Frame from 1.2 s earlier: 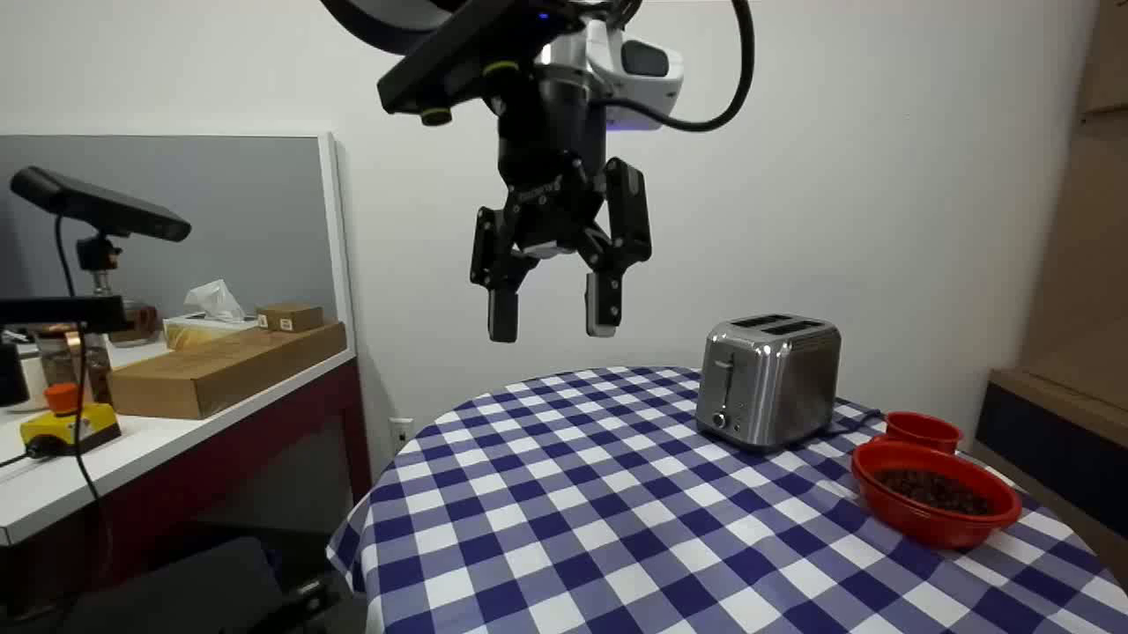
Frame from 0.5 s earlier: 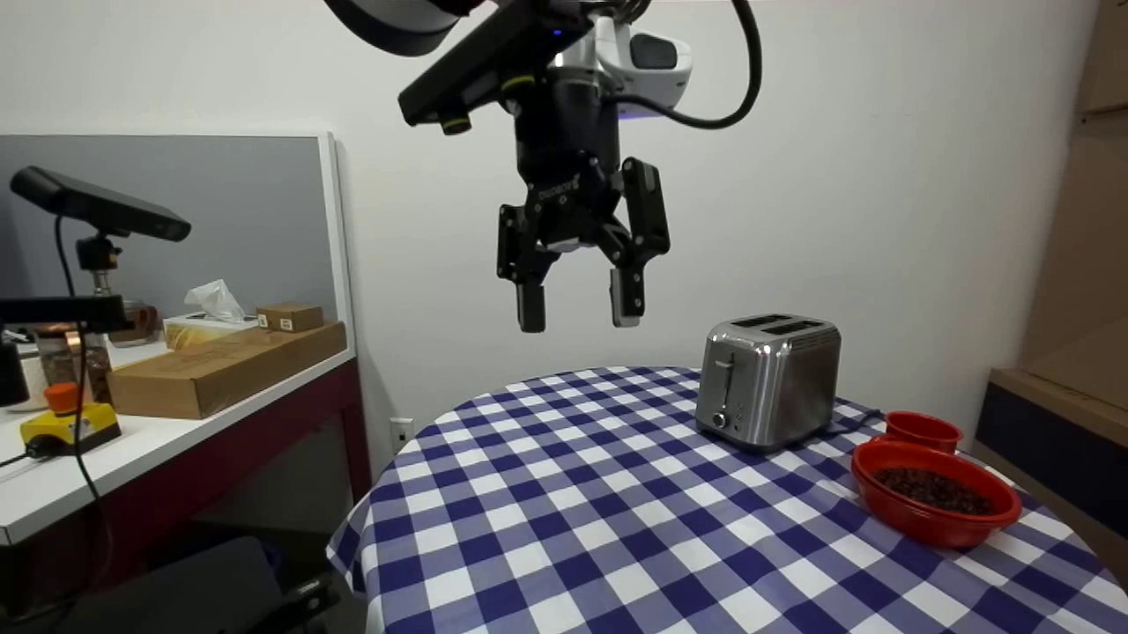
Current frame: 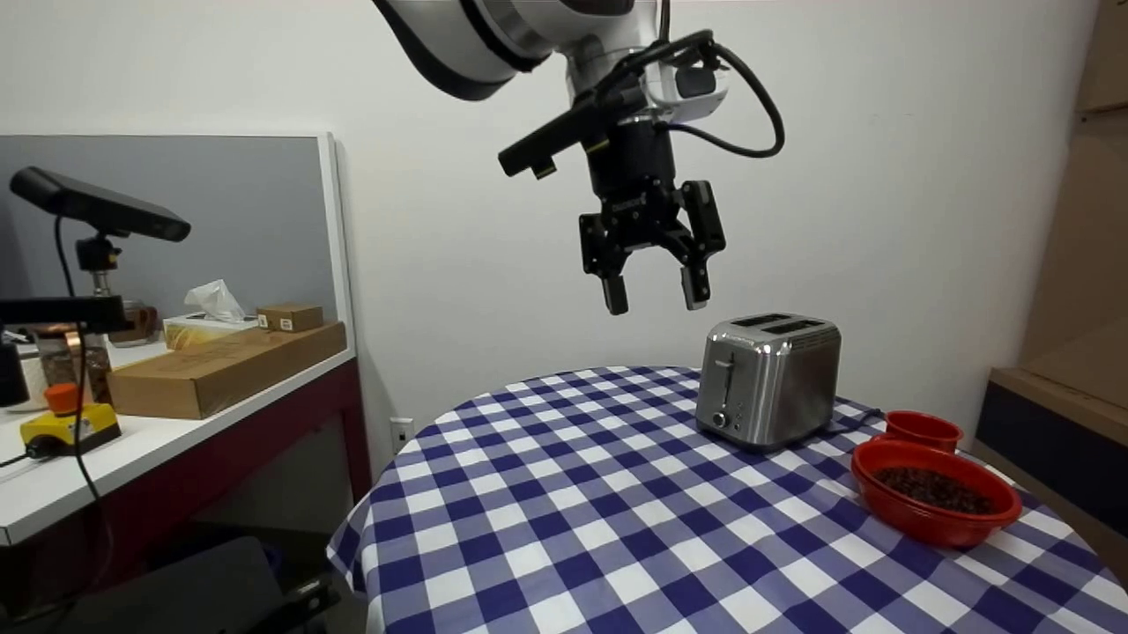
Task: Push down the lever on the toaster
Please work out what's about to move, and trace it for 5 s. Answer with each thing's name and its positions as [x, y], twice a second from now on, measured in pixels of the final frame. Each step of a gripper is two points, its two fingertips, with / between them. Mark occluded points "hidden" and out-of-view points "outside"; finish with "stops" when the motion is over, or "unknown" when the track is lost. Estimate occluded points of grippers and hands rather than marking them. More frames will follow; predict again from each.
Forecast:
black toaster lever: [723, 365] [723, 365] [723, 365] [723, 365] [723, 365] [723, 367] [723, 383] [721, 403] stops
gripper: [697, 309]/[625, 315] [747, 317]/[683, 319] [738, 321]/[699, 321] [736, 340]/[730, 339] [733, 352]/[732, 351] [733, 358]/[733, 358] [732, 375]/[731, 375] [726, 404]/[726, 404] [724, 412]/[718, 411] [698, 405]/[667, 393] [703, 394]/[648, 377]

